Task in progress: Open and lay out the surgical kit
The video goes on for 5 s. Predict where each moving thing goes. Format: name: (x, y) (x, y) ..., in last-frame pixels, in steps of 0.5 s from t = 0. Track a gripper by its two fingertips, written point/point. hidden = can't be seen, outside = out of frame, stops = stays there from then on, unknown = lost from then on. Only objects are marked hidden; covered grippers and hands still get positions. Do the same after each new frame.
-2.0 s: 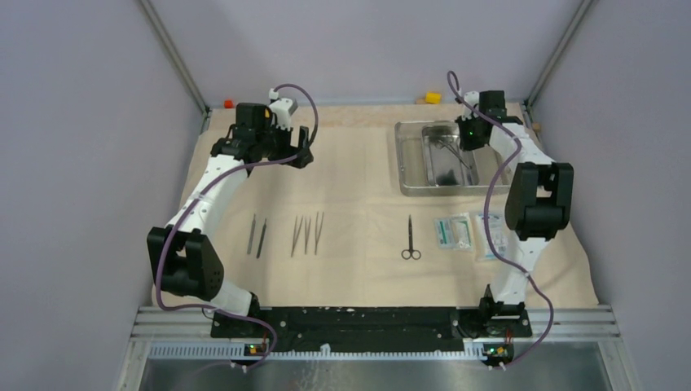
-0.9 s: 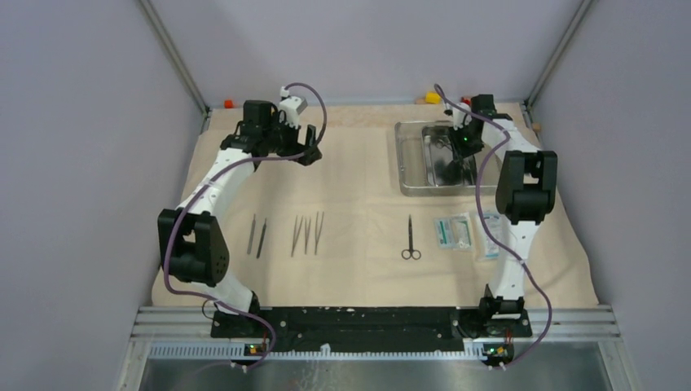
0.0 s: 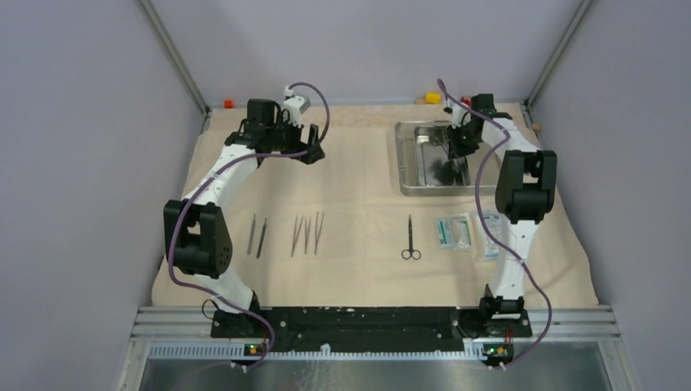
robot's right gripper: (448, 159)/(451, 158) (447, 160)/(455, 157) (446, 157)/(453, 154) (447, 147)/(456, 143) (445, 153)/(451, 151) (444, 150)/(445, 150) (441, 152)/(447, 150) (447, 157)/(454, 153) (448, 161)/(454, 158) (449, 161)/(450, 161) (446, 158)/(446, 158)

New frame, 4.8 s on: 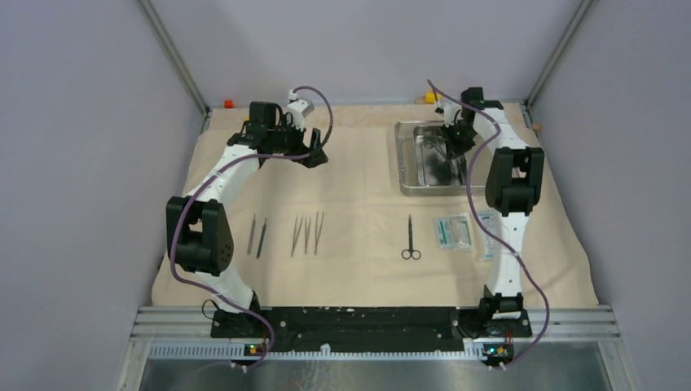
steel ring-handled forceps: (444, 152) (442, 153) (440, 155) (434, 158) (429, 161) (428, 160) stops
robot's right gripper: (447, 161)/(448, 160) (445, 156)/(446, 156) (447, 155)/(448, 155) (442, 163)/(443, 162) (437, 168)/(439, 167) (436, 167)/(443, 164) (434, 173)/(441, 170) (434, 177)/(439, 175) (438, 172)/(439, 171) (441, 164)/(441, 164) (432, 162)/(441, 158)

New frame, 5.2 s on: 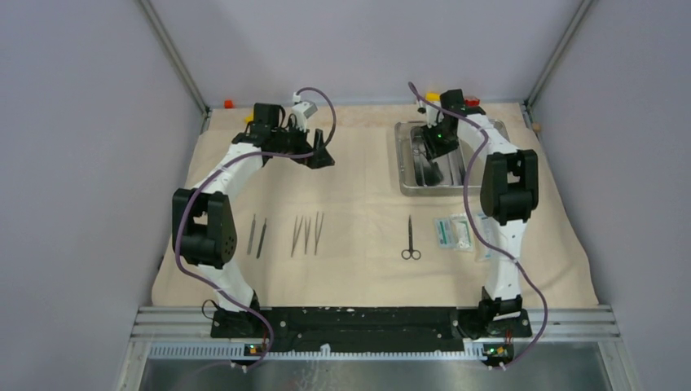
robot's right gripper: (428, 160)/(437, 156) (424, 156)/(429, 154) (432, 149)/(432, 149) (435, 146)/(436, 145) (430, 142)/(437, 141) (432, 138)/(442, 137) (435, 137)/(445, 136) (432, 138)/(442, 137) stops

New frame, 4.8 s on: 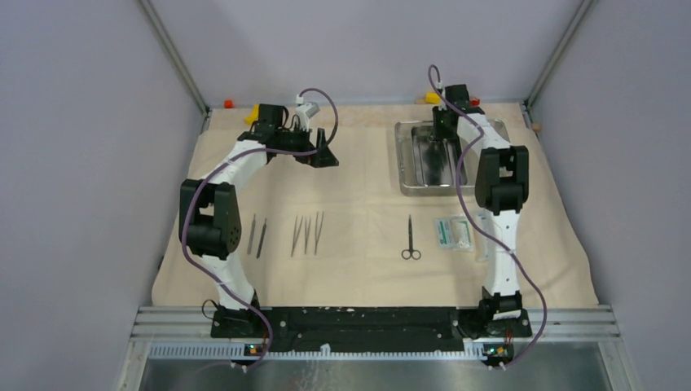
robot's left gripper: (322, 156)/(338, 162) (321, 156)/(337, 162) (321, 157)/(337, 162) (322, 157)/(338, 163) (323, 157)/(338, 163) (323, 158)/(338, 163) (321, 156)/(337, 162) (323, 149)/(339, 155) (325, 150)/(340, 155) (327, 147)/(342, 152) (340, 140)/(354, 146)
robot's right gripper: (434, 138)/(440, 138) (430, 139)/(436, 138) (433, 134)/(435, 134) (428, 135)/(433, 134) (428, 140)/(432, 139) (428, 138)/(430, 138) (429, 137)/(429, 137) (435, 128)/(436, 128) stops

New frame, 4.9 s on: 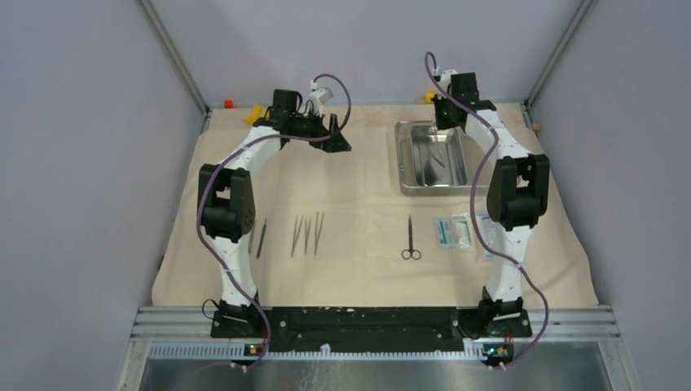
robot's left gripper: (337, 141)/(351, 148) (351, 137)/(364, 143) (351, 141)/(364, 147) (350, 143)/(363, 149) (350, 144)/(363, 150) (350, 144)/(363, 150) (349, 143)/(362, 150) (347, 139)/(361, 146) (347, 139)/(361, 146) (347, 143)/(361, 150) (347, 147)/(361, 153)
robot's right gripper: (436, 124)/(436, 124) (435, 123)/(438, 122) (433, 143)/(438, 141) (431, 139)/(436, 138) (431, 141)/(435, 140) (430, 138)/(433, 137) (430, 138)/(431, 138) (431, 124)/(431, 124) (428, 126)/(434, 125) (424, 155)/(431, 153) (430, 159)/(432, 159)

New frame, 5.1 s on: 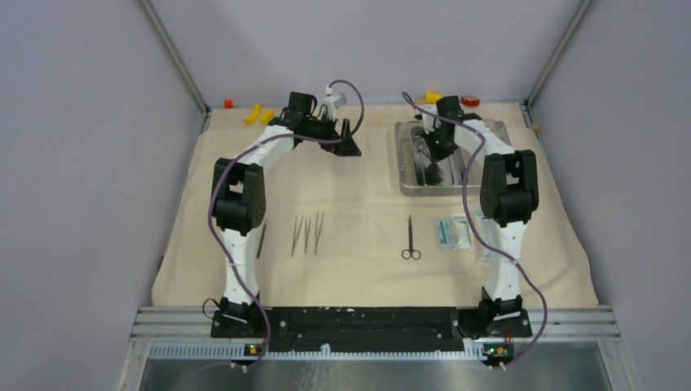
robot's right gripper: (433, 162)/(434, 161) (441, 159)/(442, 159) (442, 161)/(442, 160) (445, 167)/(446, 166) (444, 172)/(445, 171) (448, 162)/(448, 161) (447, 150)/(448, 150) (432, 147)/(433, 147) (424, 139)/(425, 139) (405, 133)/(405, 133) (401, 144)/(402, 144)

